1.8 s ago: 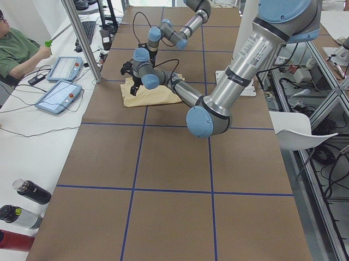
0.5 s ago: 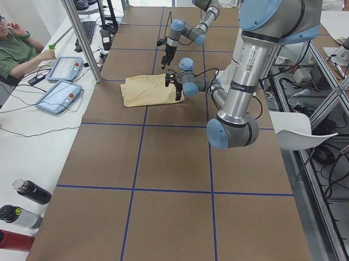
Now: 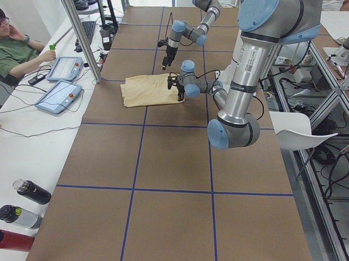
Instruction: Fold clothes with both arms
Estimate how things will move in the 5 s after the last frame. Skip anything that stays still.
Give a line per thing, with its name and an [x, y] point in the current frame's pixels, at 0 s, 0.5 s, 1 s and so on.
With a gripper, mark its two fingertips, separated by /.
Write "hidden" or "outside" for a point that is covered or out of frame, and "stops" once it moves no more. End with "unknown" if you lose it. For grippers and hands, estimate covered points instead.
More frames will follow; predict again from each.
pale yellow garment: [152, 90] [152, 90] [152, 90] [152, 90] [152, 90] [152, 90] [152, 90] [152, 90] [152, 90] [153, 90] [163, 86]
robot's left gripper: [179, 101]/[179, 96] [180, 103]/[180, 96] [182, 104]/[182, 97] [183, 102]/[183, 98] [183, 100]/[183, 100] [183, 100]/[183, 100] [183, 98]/[183, 98] [183, 98]/[183, 98] [183, 99]/[183, 98] [183, 97]/[183, 97] [188, 86]/[188, 86]
robot's right gripper: [164, 70]/[169, 66] [165, 71]/[170, 67] [165, 71]/[170, 68] [165, 72]/[170, 68] [166, 72]/[171, 68] [175, 72]/[182, 68] [179, 76]/[185, 73] [177, 81]/[183, 78] [178, 81]/[182, 80] [180, 79]/[180, 79] [187, 67]/[188, 67]

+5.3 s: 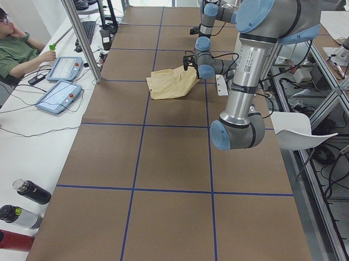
robot's left gripper: [197, 78]/[197, 78] [200, 73]/[200, 73] [178, 79]/[177, 78] [164, 82]/[164, 81] [158, 87]/[158, 87] [155, 91]/[157, 81] [151, 93]/[155, 83] [135, 110]/[144, 100] [125, 140]/[138, 129] [130, 182]/[142, 166] [144, 212]/[154, 192]
robot's right gripper: [198, 61]/[198, 61] [193, 58]/[194, 58] [172, 64]/[172, 64] [162, 66]/[162, 66] [157, 69]/[159, 68] [153, 67]/[160, 64] [153, 63]/[159, 58] [154, 36]/[157, 30] [160, 14]/[160, 8] [169, 6]/[168, 2] [169, 6]/[169, 1]

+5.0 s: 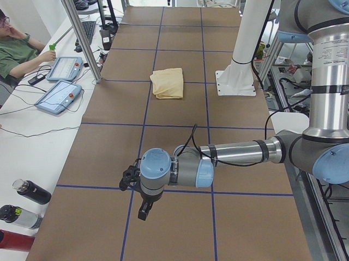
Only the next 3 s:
robot's left gripper: [145, 213]/[154, 192] [154, 215]/[162, 194] [156, 203]/[163, 182] [158, 204]/[165, 183] [157, 204]/[165, 183] stops

